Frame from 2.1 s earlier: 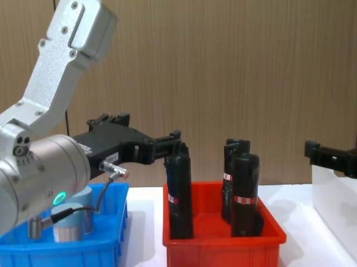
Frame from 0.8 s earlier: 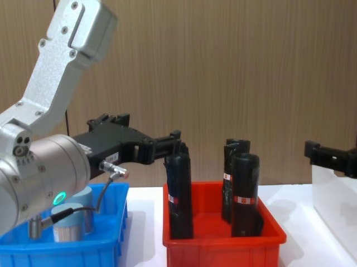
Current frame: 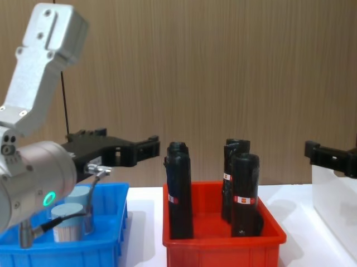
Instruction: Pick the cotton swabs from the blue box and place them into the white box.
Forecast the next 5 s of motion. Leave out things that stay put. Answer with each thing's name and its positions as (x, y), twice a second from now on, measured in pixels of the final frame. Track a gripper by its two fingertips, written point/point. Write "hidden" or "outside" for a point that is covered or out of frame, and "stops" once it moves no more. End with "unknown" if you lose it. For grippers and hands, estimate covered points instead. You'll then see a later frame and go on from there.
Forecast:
clear jar with blue lid: (69, 227) (69, 227) (69, 227) (69, 227) (69, 227) (69, 227) (71, 226) (75, 217) (89, 178) (109, 142) (152, 120)
left gripper: (155, 144)/(102, 135) (117, 158)/(64, 153) (88, 171)/(36, 169) (89, 181)/(41, 178) (90, 191)/(45, 188) (91, 198)/(51, 196) (92, 202)/(59, 199) (96, 196)/(69, 194) (110, 158)/(83, 154) (130, 121)/(102, 116) (170, 92)/(142, 93)

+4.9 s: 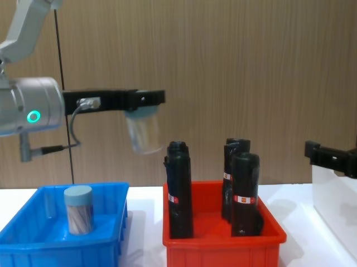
clear jar with blue lid: (142, 123) (191, 105) (222, 103) (254, 101) (263, 100) (266, 100) stops
left gripper: (161, 97)/(134, 97) (206, 72)/(175, 75) (239, 69)/(209, 73) (271, 66)/(243, 70) (281, 66)/(252, 70) (284, 66)/(255, 70) stops
right gripper: (309, 149)/(356, 139) (309, 149)/(356, 139) (309, 149)/(356, 139) (309, 149)/(356, 139) (298, 149)/(345, 137) (284, 149)/(330, 134) (276, 142)/(321, 128) (269, 134)/(311, 122) (261, 128)/(303, 118) (256, 124)/(295, 115) (253, 120)/(285, 113)

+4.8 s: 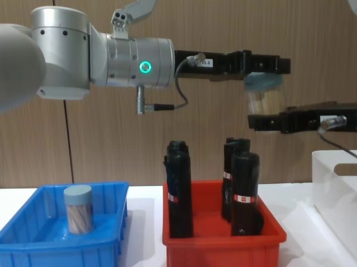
clear jar with blue lid: (267, 100) (267, 100) (269, 100) (283, 106) (317, 120) (350, 134) (356, 143) hidden hidden hidden hidden
right gripper: (253, 122)/(291, 113) (253, 117)/(276, 113) (255, 119)/(277, 116) (270, 126)/(290, 122) (304, 139)/(321, 135) (339, 153)/(351, 148) (355, 158)/(356, 153) (355, 160)/(356, 153) (355, 159)/(356, 152) stops

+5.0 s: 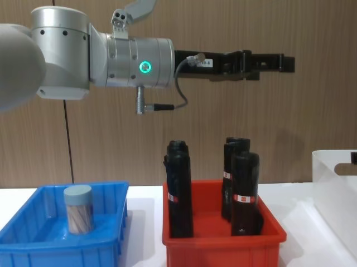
left gripper: (290, 65)/(254, 72) (283, 73)/(247, 80) (257, 104)/(219, 103) (233, 126)/(193, 117) (210, 137)/(166, 123) (191, 139)/(143, 122) (177, 138)/(126, 120) stops
right gripper: (355, 158)/(356, 150) (351, 159)/(356, 150) (337, 159)/(356, 149) (321, 155)/(356, 145) (311, 150)/(356, 140) (309, 149)/(356, 139) (309, 149)/(356, 139) (307, 150)/(356, 139) (292, 156)/(339, 144) (275, 159)/(316, 147) (259, 157)/(295, 147)

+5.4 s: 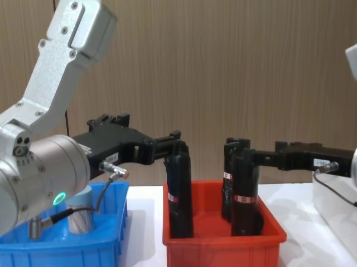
black garbage bag roll: (245, 198) (245, 198) (244, 197) (245, 197) (246, 197) (246, 197) (246, 197) (246, 196) (246, 168) (273, 138) (308, 108)
right gripper: (246, 156)/(279, 148) (233, 156)/(263, 150) (228, 156)/(256, 150) (231, 153)/(258, 147) (233, 154)/(260, 148) (231, 160)/(258, 153) (231, 164)/(254, 157) (233, 165)/(249, 159) (236, 132)/(252, 128) (263, 100)/(279, 97) (296, 68)/(313, 66)

